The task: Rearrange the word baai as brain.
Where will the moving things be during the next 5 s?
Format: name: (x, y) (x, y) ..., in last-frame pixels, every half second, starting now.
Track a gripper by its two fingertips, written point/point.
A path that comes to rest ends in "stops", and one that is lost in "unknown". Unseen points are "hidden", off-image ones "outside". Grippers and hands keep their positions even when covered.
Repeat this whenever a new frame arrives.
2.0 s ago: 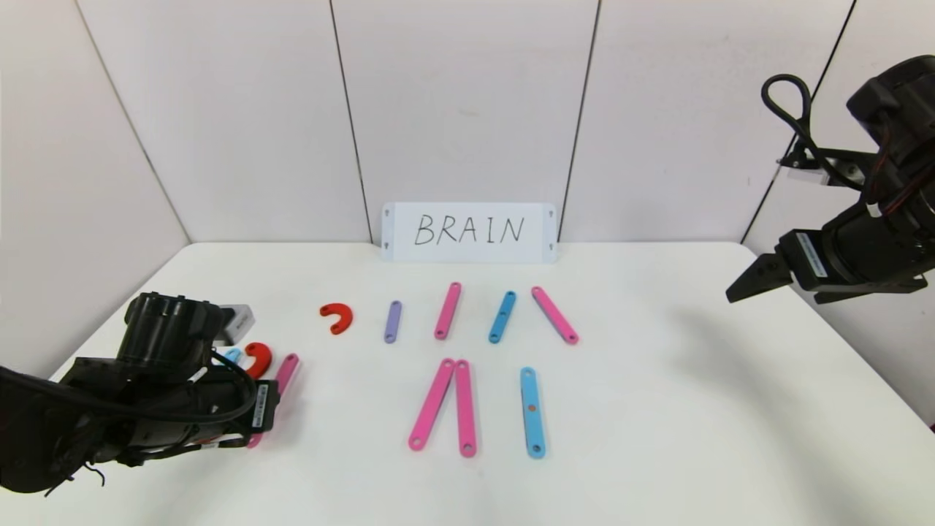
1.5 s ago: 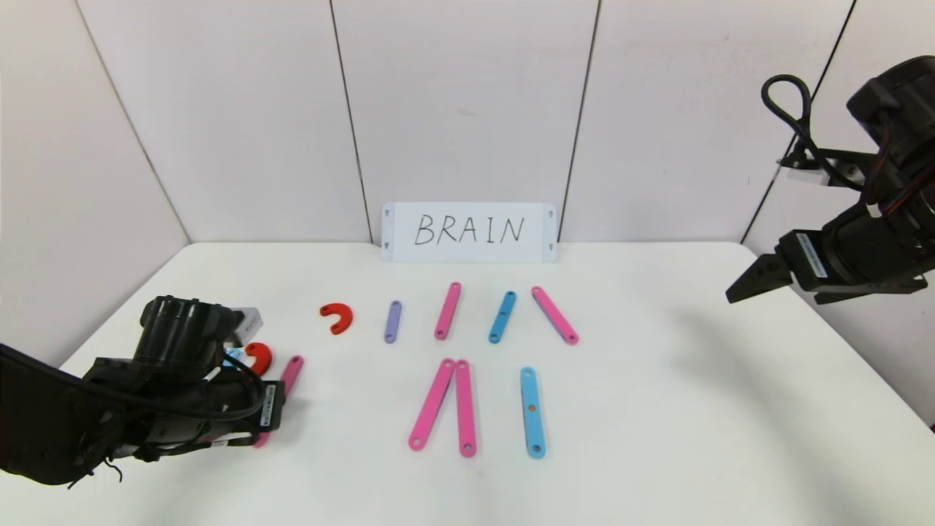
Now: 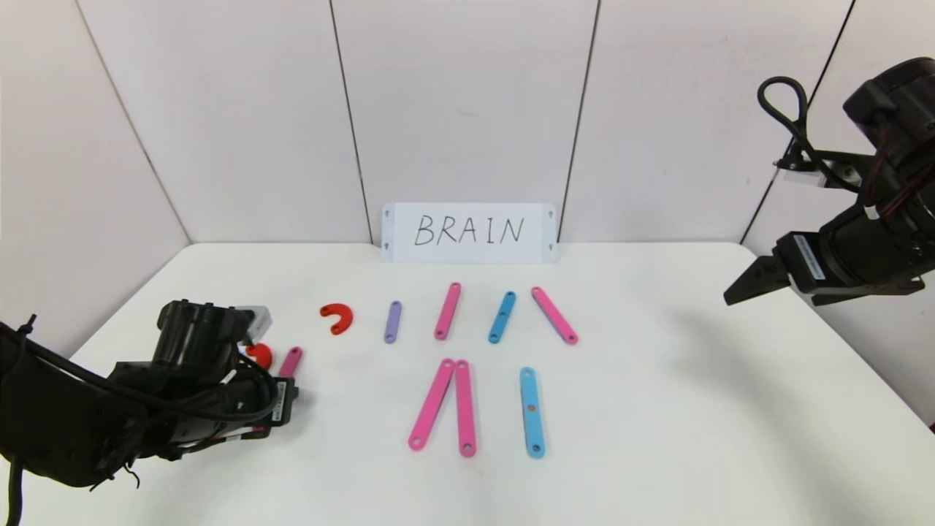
robot's left gripper: (270, 401)/(294, 402) (257, 400)/(318, 403) (258, 400)/(321, 403) (265, 398)/(328, 399) (272, 401)/(335, 404) (271, 398)/(333, 399) (270, 392)/(332, 393) (276, 393)/(339, 395) (269, 379)/(333, 382) (281, 323)/(343, 323) (301, 308)/(361, 302)

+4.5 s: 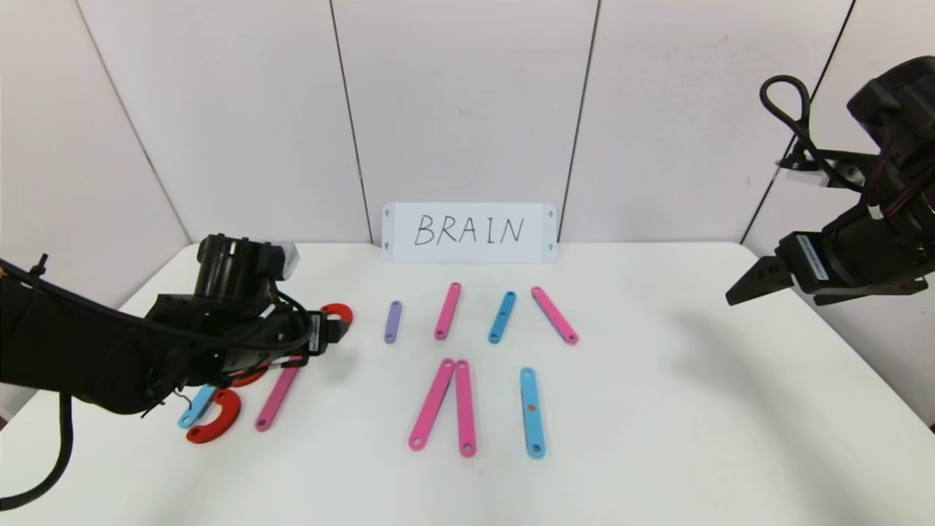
robot's left gripper: (280, 327)/(343, 327) (299, 306)/(359, 300) (319, 330)/(378, 317) (322, 330)/(380, 317) (323, 324)/(380, 310) (328, 325)/(383, 310) (319, 324)/(374, 310) (320, 327)/(376, 314) (319, 325)/(375, 312) (318, 326)/(375, 313) (327, 324)/(368, 315)
robot's right gripper: (733, 297)/(815, 297) (728, 301)/(808, 300) (721, 305)/(801, 304) (719, 307)/(798, 305) stops

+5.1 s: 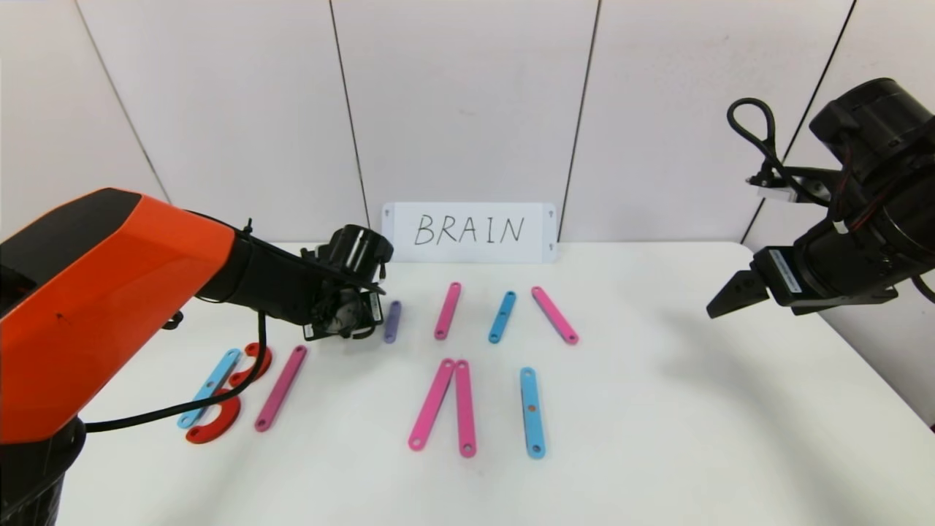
robot's left gripper: (330, 324)/(365, 316) (344, 321)/(353, 319) (348, 331)/(356, 330) (338, 347)/(347, 347) (329, 370)/(338, 372) (318, 376)/(327, 380) (326, 376)/(334, 381) stops

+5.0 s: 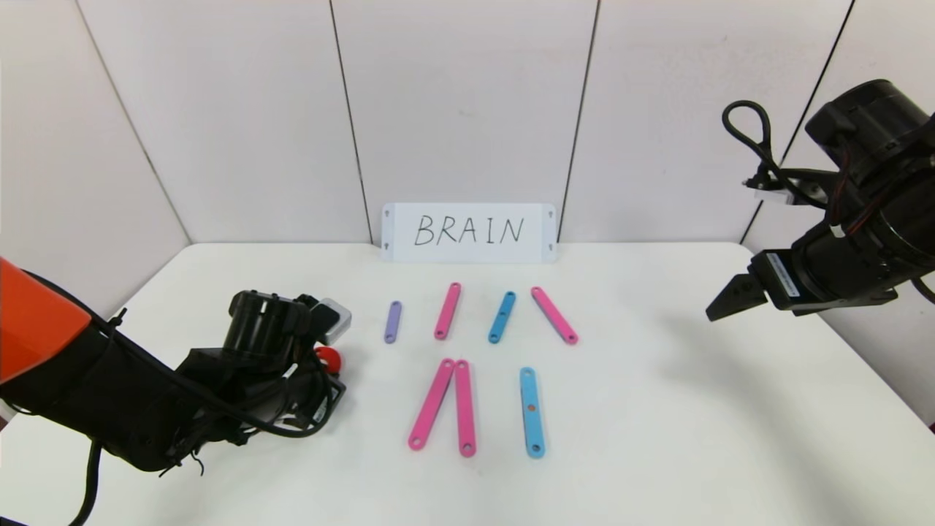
robot's left gripper: (323, 382)/(330, 387) (319, 384)/(326, 389) (318, 386)/(325, 391) (314, 371)/(342, 391) (318, 353)/(367, 386) (296, 340)/(348, 372) (284, 337)/(336, 370) (282, 337)/(334, 370) (279, 336)/(332, 369) (295, 319)/(351, 346) (324, 310)/(383, 319)

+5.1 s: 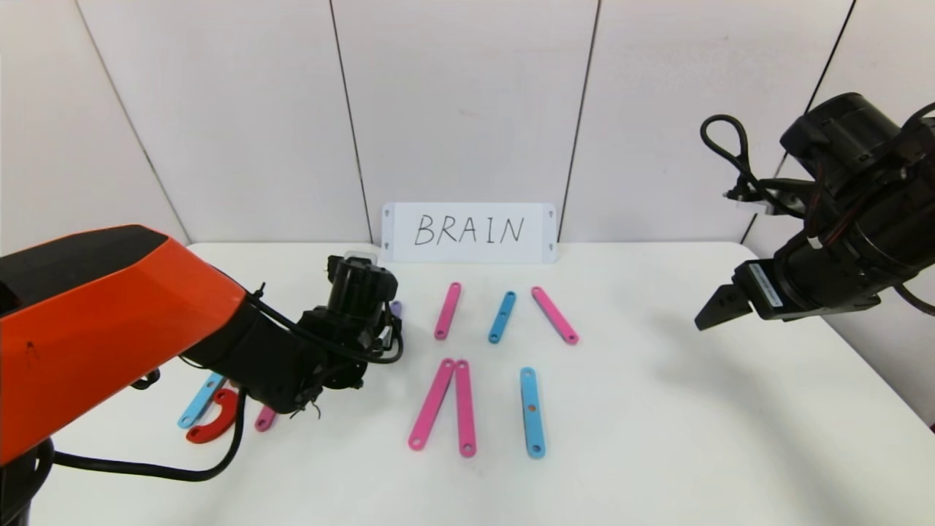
robot's left gripper: (331, 314)/(389, 319) (340, 321)/(399, 317) (354, 324)/(411, 317) (361, 327)/(418, 322) (363, 327)/(419, 323) (388, 328)/(394, 327) (387, 326)/(393, 325) (374, 313)/(381, 313) (333, 346)/(341, 345) (309, 386)/(318, 384) (291, 405)/(300, 402)

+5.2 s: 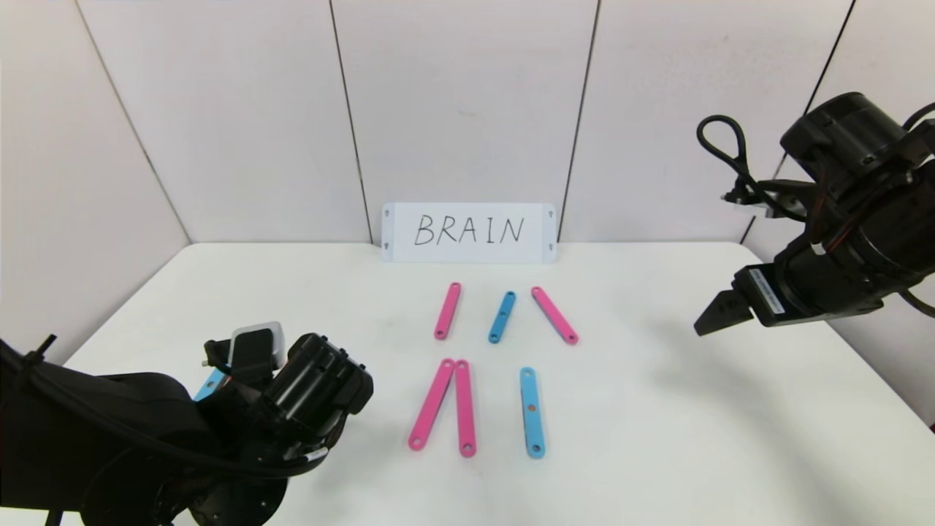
robot's left gripper: (282, 417)/(291, 414) (280, 428)/(289, 426) (292, 435)/(302, 432) (296, 435)/(305, 432) (298, 429)/(307, 426) (301, 432)/(310, 428) (296, 435)/(316, 427) (286, 447)/(348, 425) (289, 444)/(353, 422) (289, 427)/(351, 405) (293, 425)/(356, 404)

